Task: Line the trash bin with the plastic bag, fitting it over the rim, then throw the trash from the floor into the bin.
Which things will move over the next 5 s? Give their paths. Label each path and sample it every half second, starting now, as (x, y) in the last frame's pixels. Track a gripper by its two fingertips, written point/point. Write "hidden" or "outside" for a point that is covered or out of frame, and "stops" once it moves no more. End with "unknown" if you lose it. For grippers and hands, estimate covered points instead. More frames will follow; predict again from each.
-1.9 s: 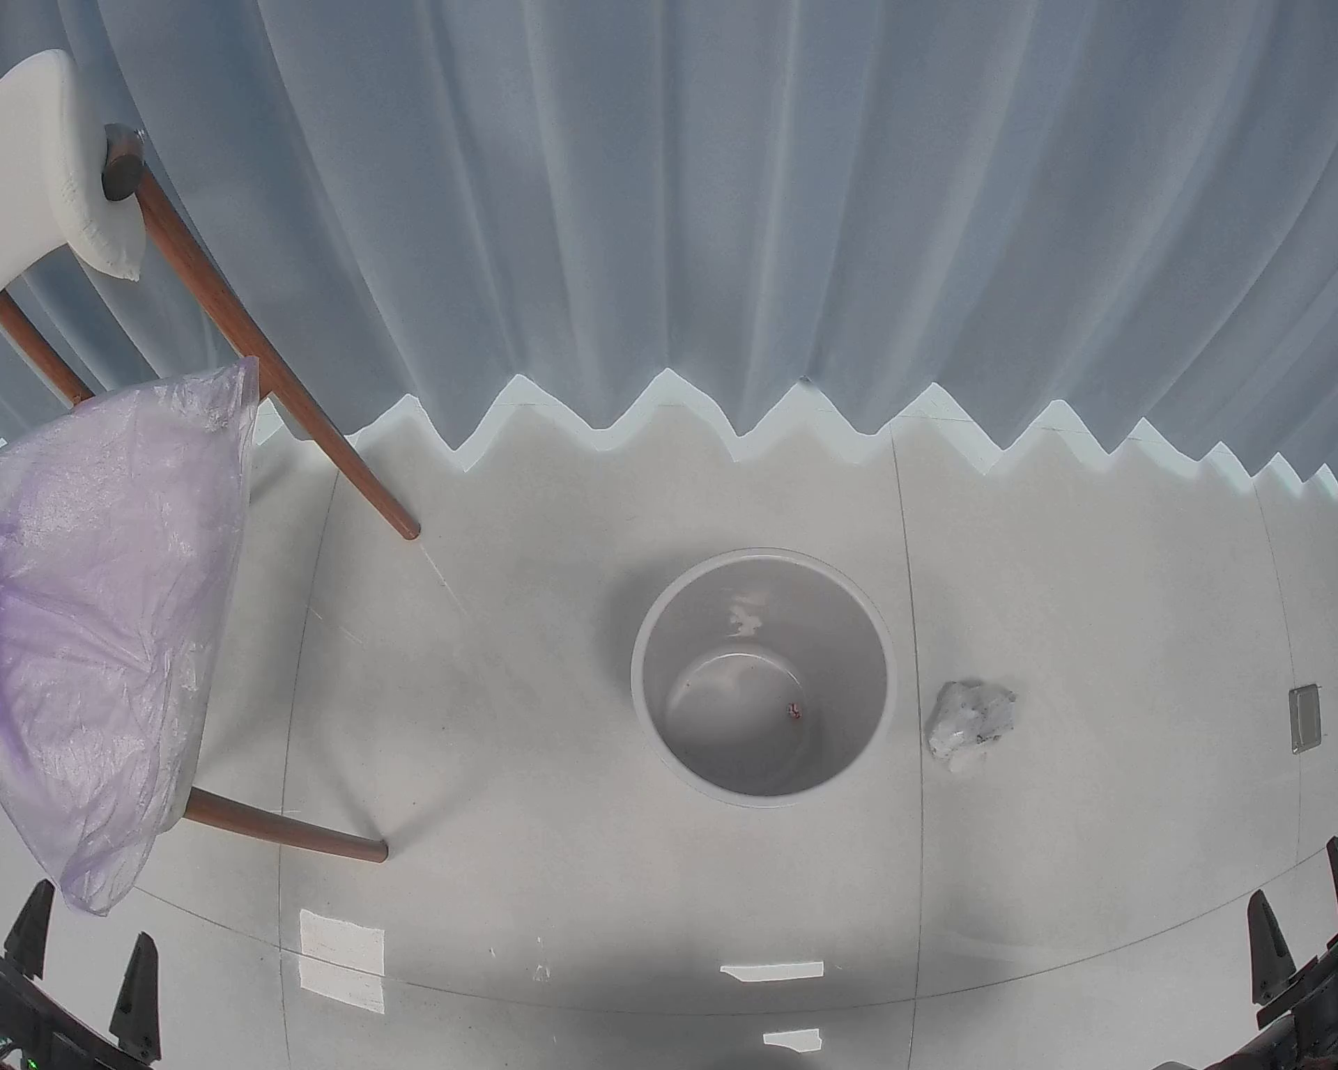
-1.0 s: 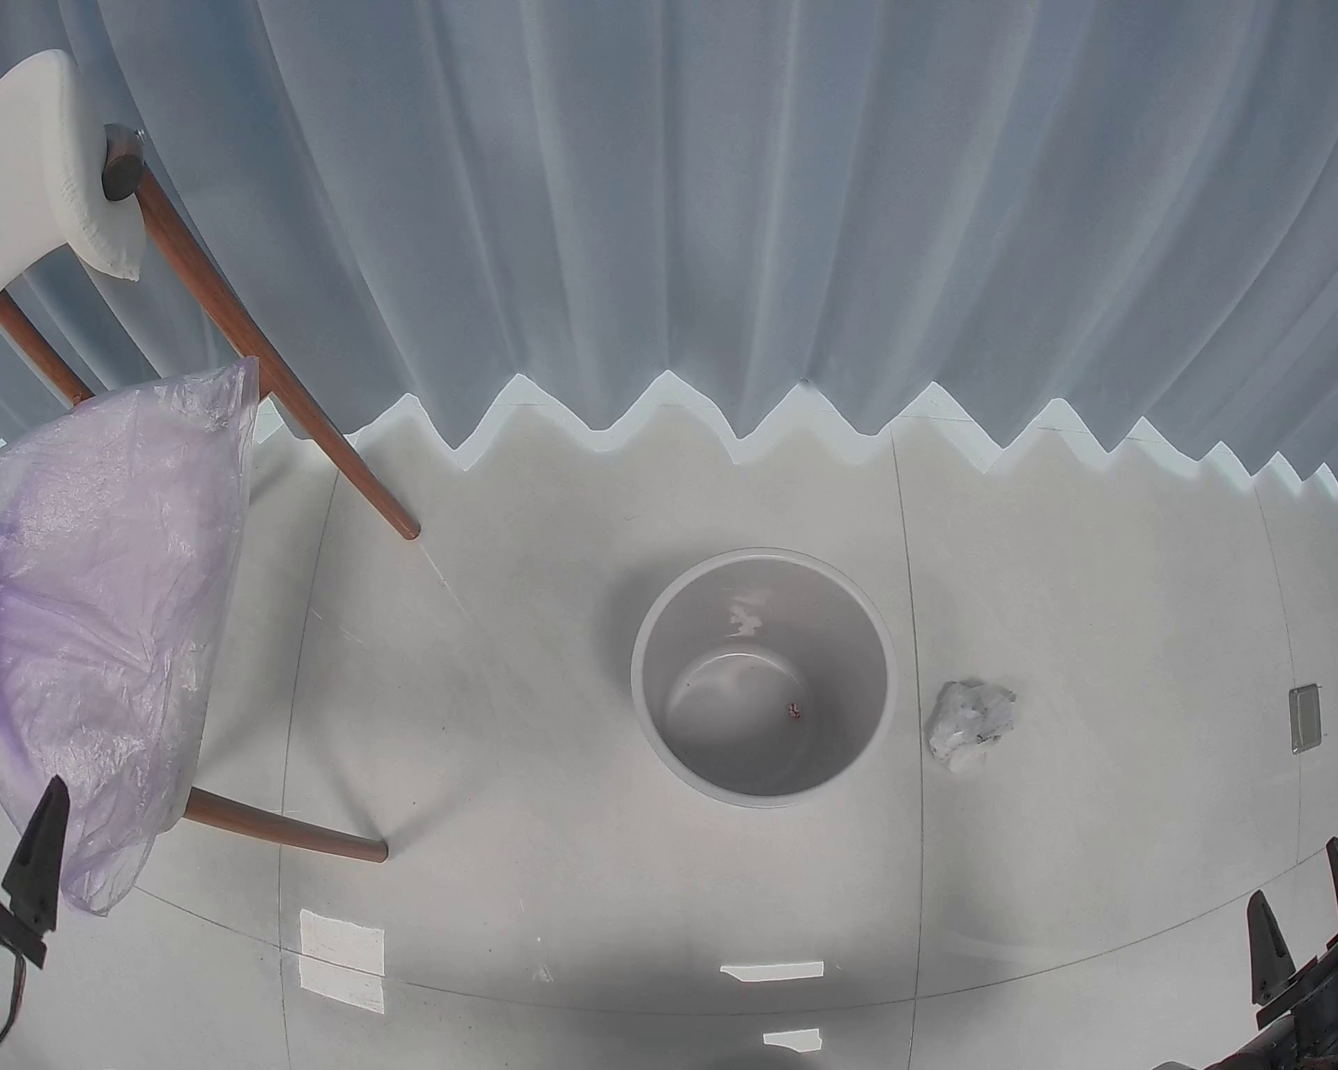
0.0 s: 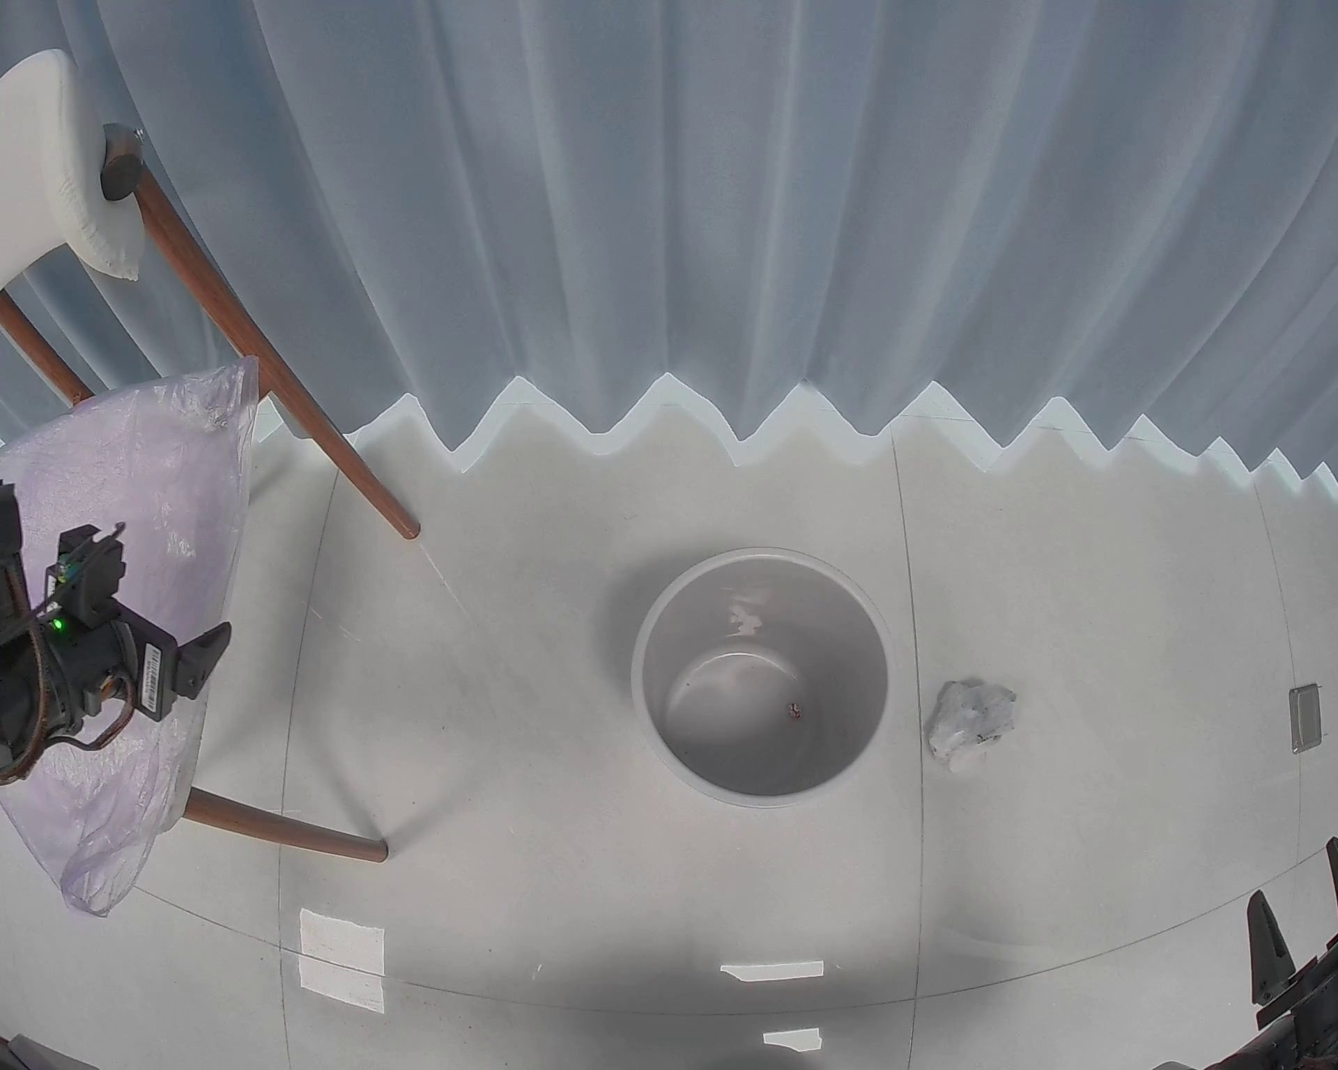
purple plastic bag: (100, 617) (100, 617) (104, 617) (106, 614) (156, 616) (339, 592) (522, 568) (661, 569) (684, 610) (633, 656) (621, 688)
gray round trash bin: (761, 677) (761, 677) (761, 677) (761, 677) (761, 677) (761, 677) (761, 677) (761, 677) (761, 677) (761, 677) (763, 708)
robot's left gripper: (125, 570)/(223, 628) (171, 568)/(270, 633) (191, 580)/(211, 594) (177, 528)/(183, 531) (218, 499)/(224, 502) (368, 234)/(373, 229) (613, 154)/(621, 147) (651, 312)/(660, 307) (600, 452)/(608, 450) (537, 471)/(545, 471) (619, 492)/(628, 493)

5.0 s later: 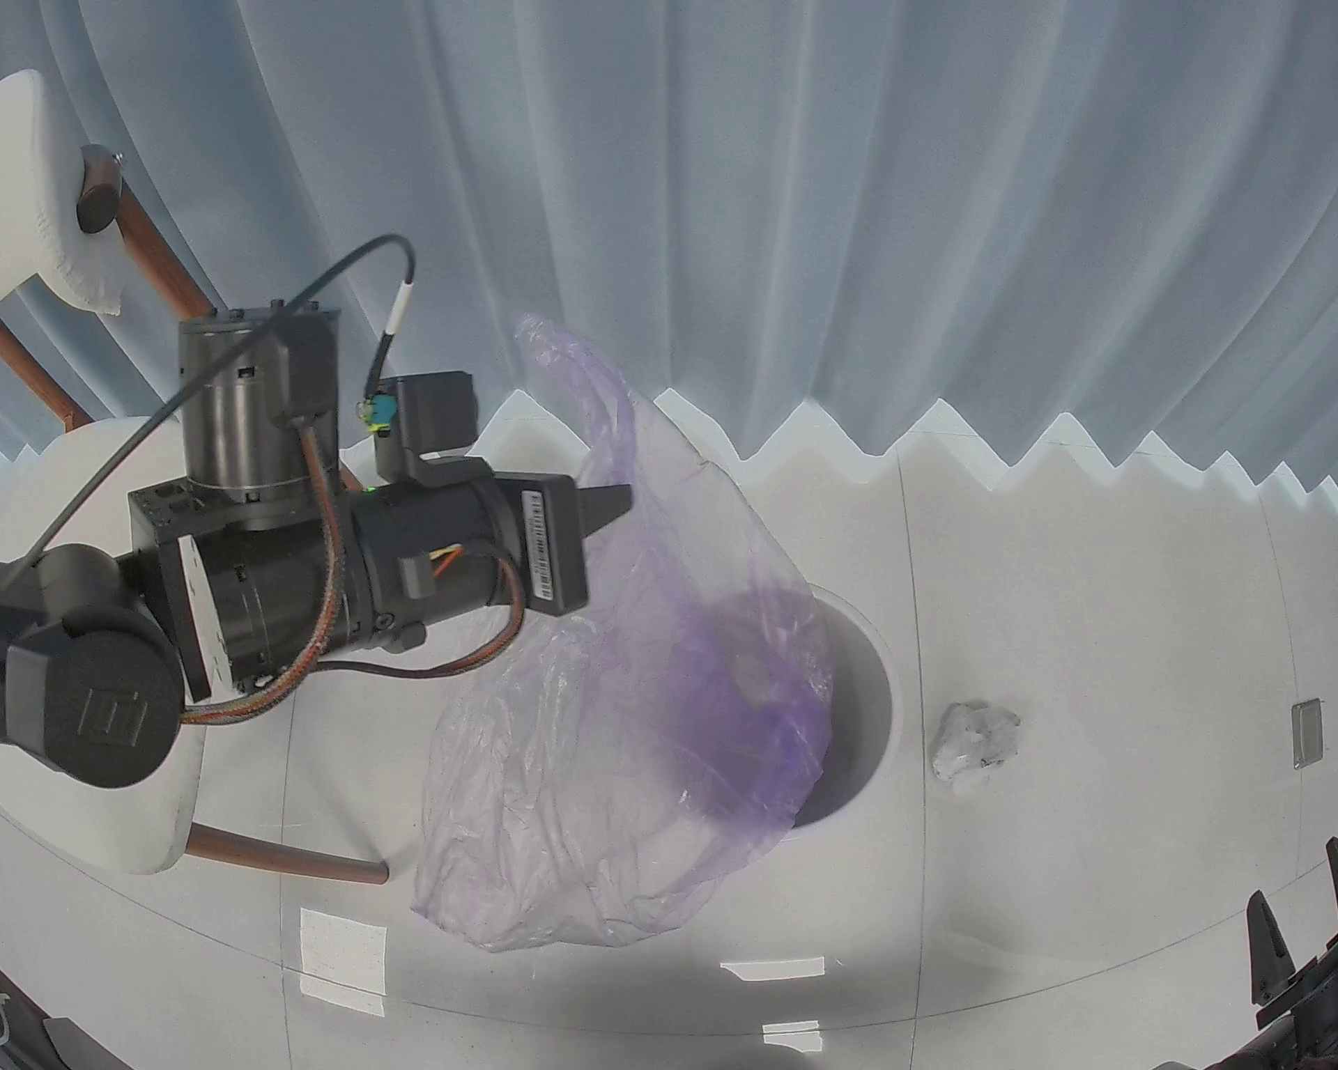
purple plastic bag: (621, 688) (656, 650) (697, 688) (693, 693) (682, 689) (711, 683) (700, 691) (702, 678) (788, 656) (765, 654) (747, 651)
robot's left gripper: (619, 492)/(628, 493) (836, 519)/(846, 520) (798, 664)/(807, 667) (767, 678)/(776, 681) (792, 607)/(802, 611) (825, 612)/(836, 615) (812, 602)/(822, 605) (821, 541)/(830, 543) (886, 676)/(896, 680) (841, 618)/(850, 621) (902, 426)/(910, 427)
robot's right gripper: (1258, 897)/(1329, 849) (1279, 880)/outside (1313, 723)/(1319, 720) (1081, 594)/(1138, 623) (980, 524)/(1026, 543) (882, 485)/(886, 488) (804, 583)/(807, 586) (840, 621)/(842, 624) (843, 515)/(845, 518) (816, 588)/(818, 591) (800, 634)/(803, 637)

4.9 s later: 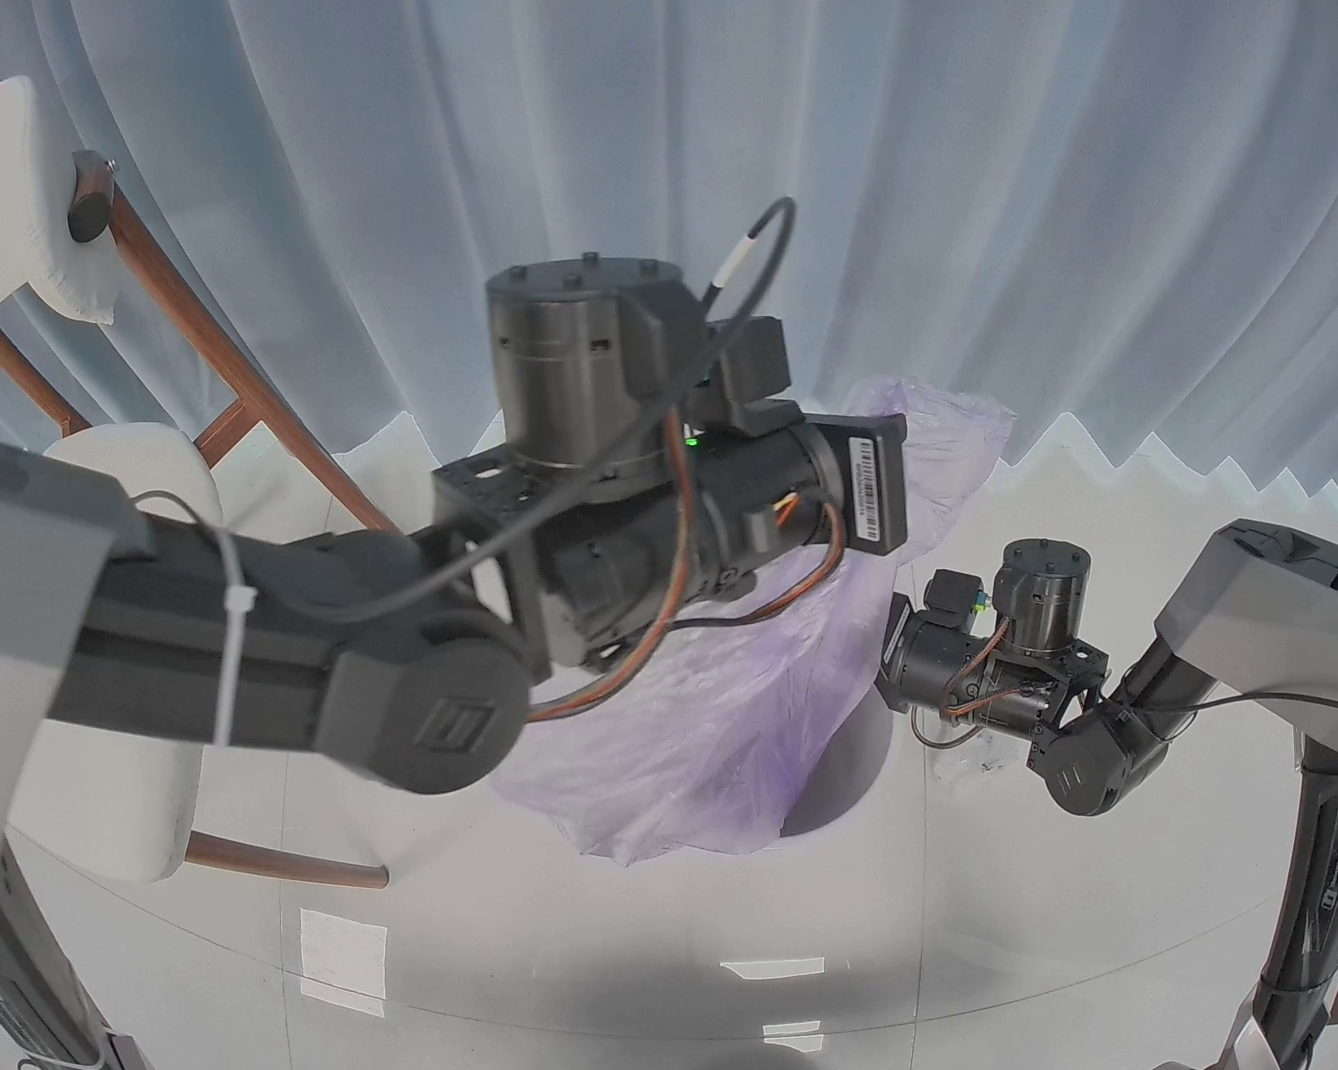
purple plastic bag: (746, 652) (750, 644) (754, 637) (766, 639) (769, 640) (778, 631) (768, 660) (758, 691) (766, 711) (773, 723) (772, 722)
robot's left gripper: (891, 420)/(900, 421) (877, 476)/(885, 476) (857, 440)/(865, 440) (883, 452)/(891, 453) (888, 454)/(896, 455) (876, 453)/(885, 453) (855, 521)/(863, 522) (850, 574)/(858, 576) (869, 666)/(876, 672) (800, 684)/(807, 690) (789, 711)/(796, 716)
robot's right gripper: (800, 630)/(802, 633) (891, 586)/(894, 588) (919, 695)/(923, 696) (776, 841)/(780, 840) (631, 852)/(636, 850) (674, 754)/(679, 754) (690, 806)/(695, 805) (767, 894)/(772, 893) (970, 773)/(978, 774) (1023, 702)/(1068, 743) (1000, 620)/(1054, 689)

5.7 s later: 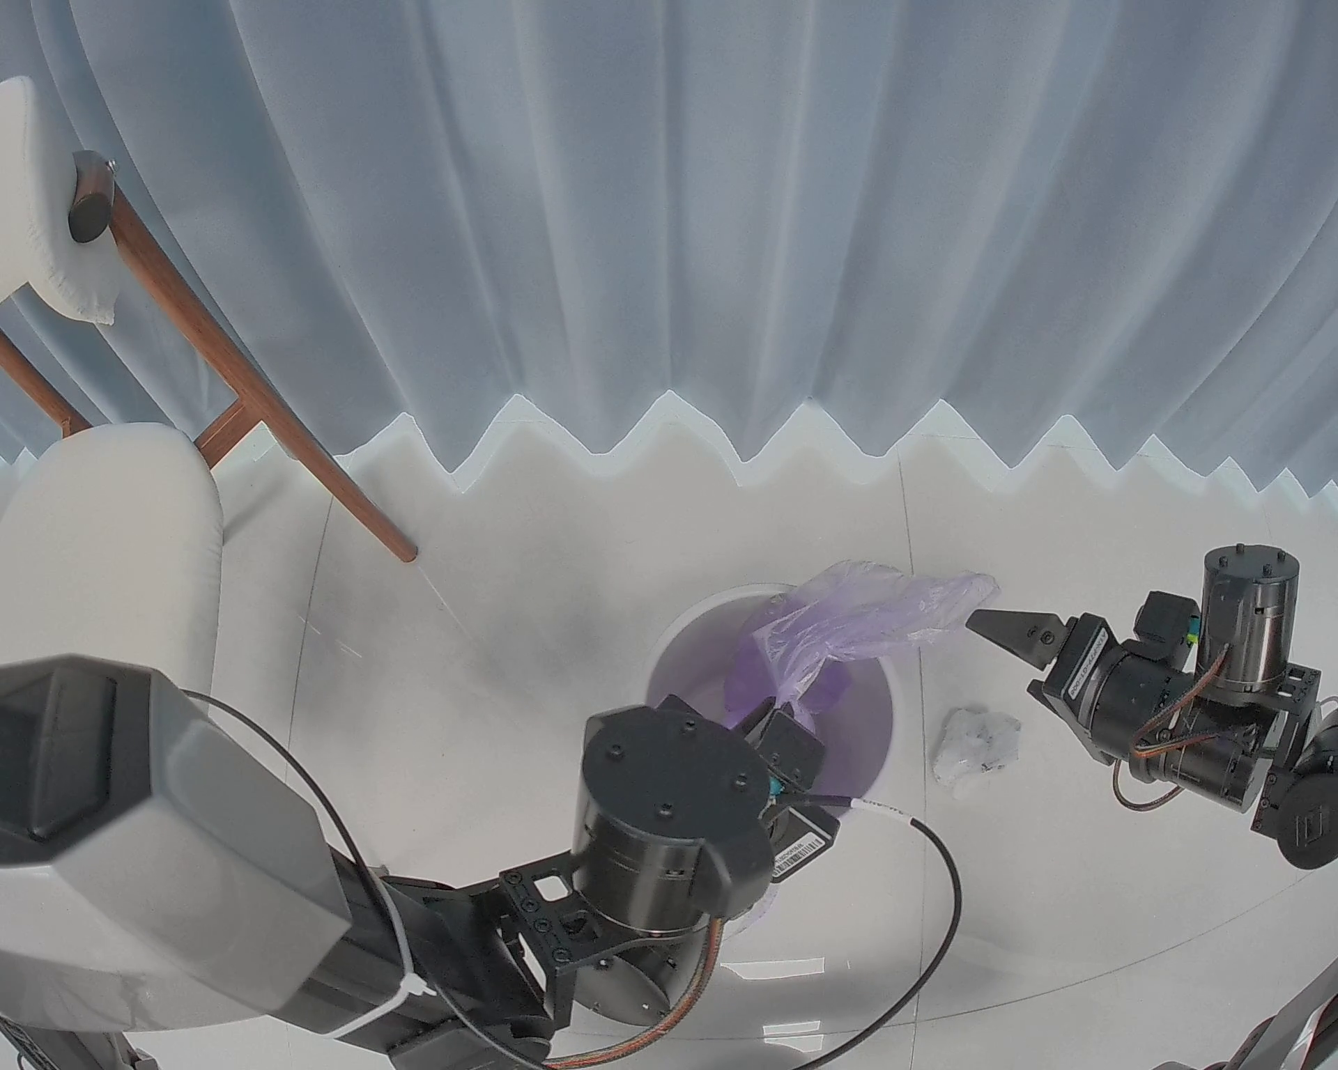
purple plastic bag: (771, 721) (771, 720) (772, 716) (776, 713) (786, 702) (810, 719) (815, 737) (826, 736) (823, 736) (811, 738) (794, 672)
robot's left gripper: (773, 702)/(781, 707) (775, 700)/(783, 706) (784, 698)/(792, 704) (791, 690)/(799, 696) (799, 683)/(817, 695) (669, 656)/(814, 735) (662, 665)/(801, 736) (704, 709)/(828, 773) (753, 712)/(783, 726) (717, 662)/(724, 665) (643, 551)/(649, 552)
robot's right gripper: (975, 626)/(1033, 692) (953, 608)/(1015, 676) (923, 613)/(989, 677) (895, 659)/(909, 670) (924, 605)/(929, 608) (950, 603)/(954, 606) (932, 632)/(937, 635) (930, 629)/(934, 631) (934, 625)/(939, 628) (936, 615)/(940, 617) (924, 518)/(928, 521)

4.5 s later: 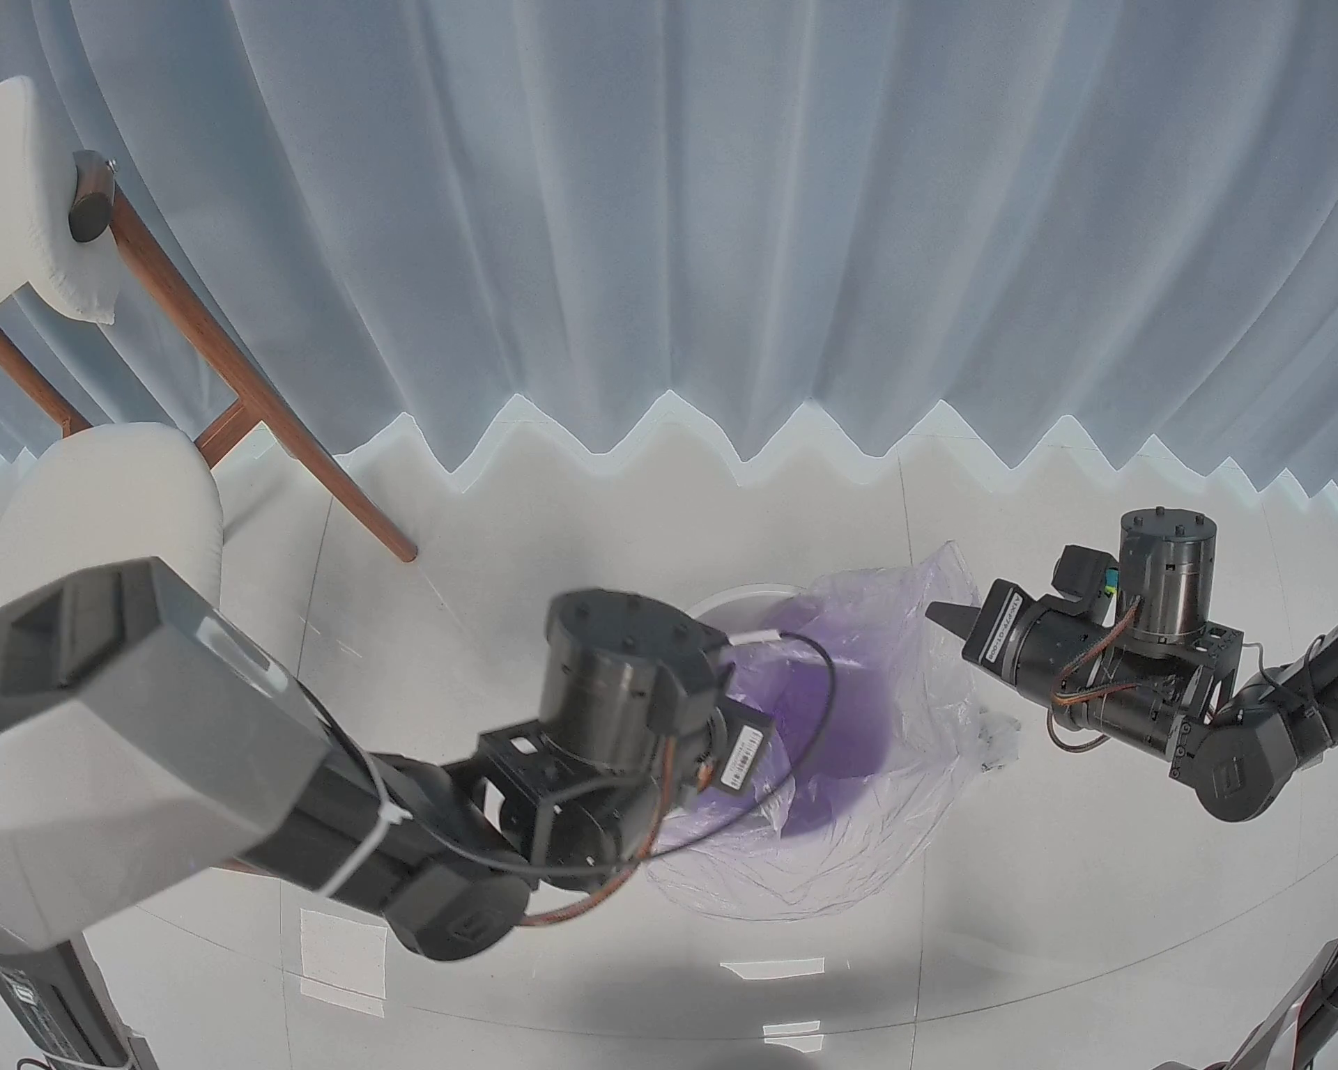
purple plastic bag: (811, 738) (794, 672) (787, 650) (803, 650) (795, 649) (791, 650) (807, 659) (820, 658) (822, 635) (804, 629) (781, 654)
robot's left gripper: (717, 662)/(724, 665) (643, 551)/(649, 552) (672, 507)/(677, 504) (649, 509)/(653, 506) (658, 552)/(662, 549) (661, 529)/(665, 526) (664, 506)/(668, 504) (656, 502)/(660, 499) (606, 488)/(610, 485) (588, 516)/(593, 513) (572, 583)/(576, 580)
robot's right gripper: (936, 615)/(940, 617) (924, 518)/(928, 521) (908, 506)/(912, 508) (937, 510)/(941, 512) (950, 527)/(954, 529) (934, 500)/(989, 530) (896, 650)/(965, 652) (882, 689)/(929, 686) (999, 594)/(1003, 595) (944, 544)/(948, 545) (918, 593)/(922, 594)

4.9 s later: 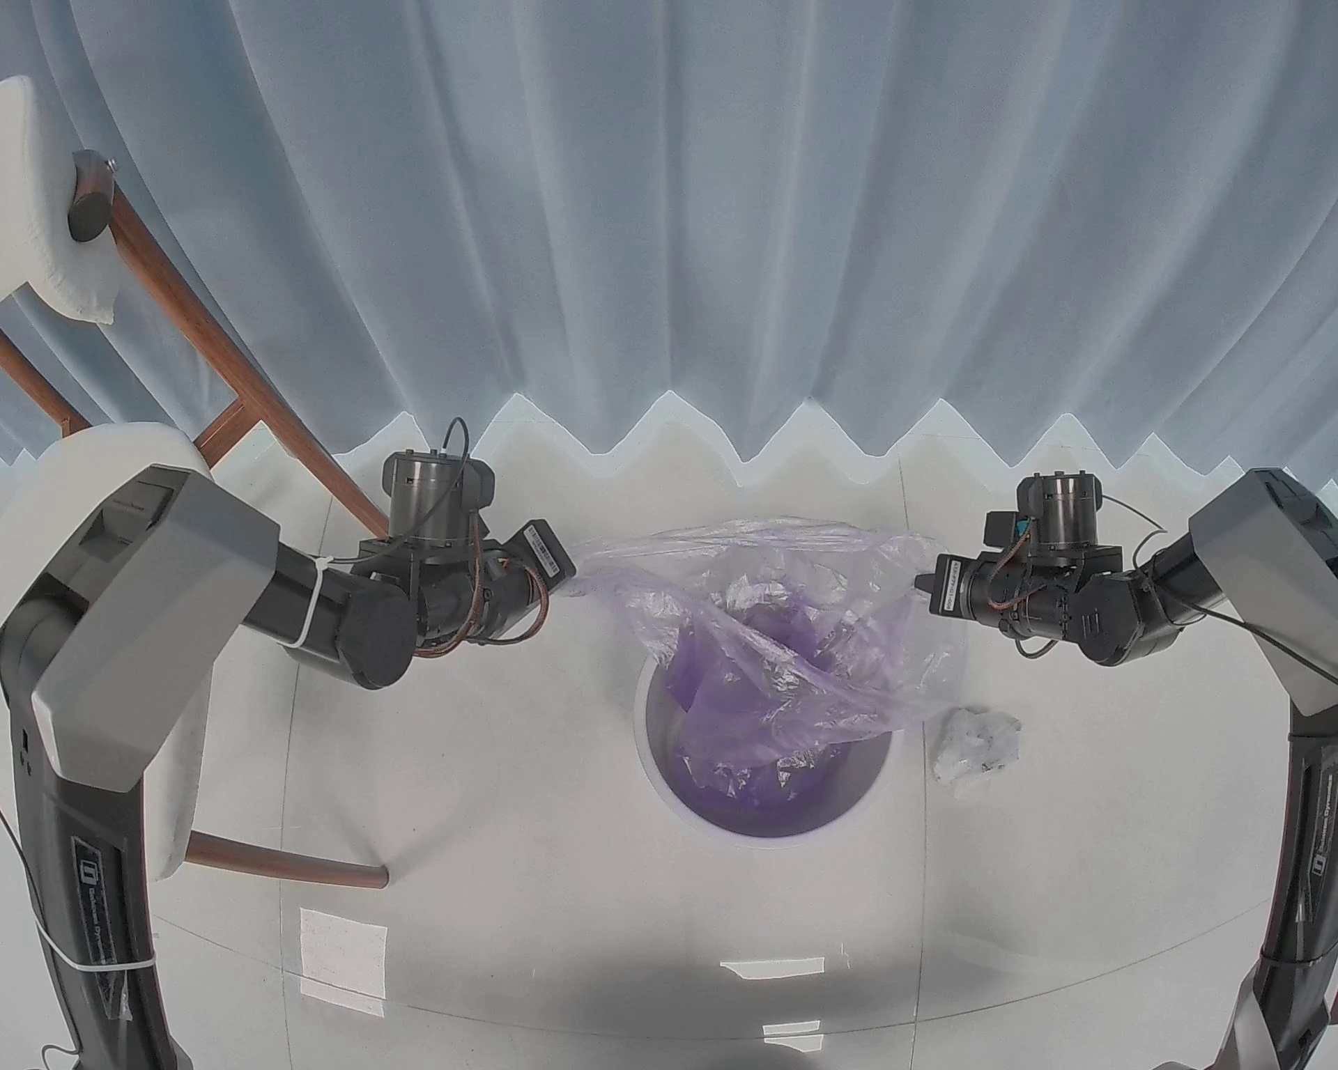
purple plastic bag: (780, 650) (784, 671) (789, 687) (791, 742) (781, 765) (768, 723) (775, 718) (782, 713) (788, 711) (788, 711) (780, 729)
gray round trash bin: (765, 715) (765, 715) (765, 717) (779, 777) (769, 800) (735, 743) (740, 736) (744, 729) stops
robot's left gripper: (564, 570)/(568, 567) (595, 643)/(599, 640) (582, 687)/(586, 685) (560, 732)/(565, 731) (531, 731)/(535, 730) (502, 733)/(533, 727) (441, 683)/(526, 644) (542, 750)/(624, 670) (654, 761)/(726, 657) (704, 748)/(722, 720) (724, 848)/(728, 844)
robot's right gripper: (921, 586)/(925, 587) (922, 623)/(926, 624) (928, 660)/(932, 661) (950, 693)/(954, 693) (946, 674)/(950, 674) (919, 662)/(927, 662) (899, 595)/(965, 619) (946, 619)/(1011, 646) (950, 656)/(1017, 680) (936, 677)/(1005, 700) (932, 701)/(952, 708)

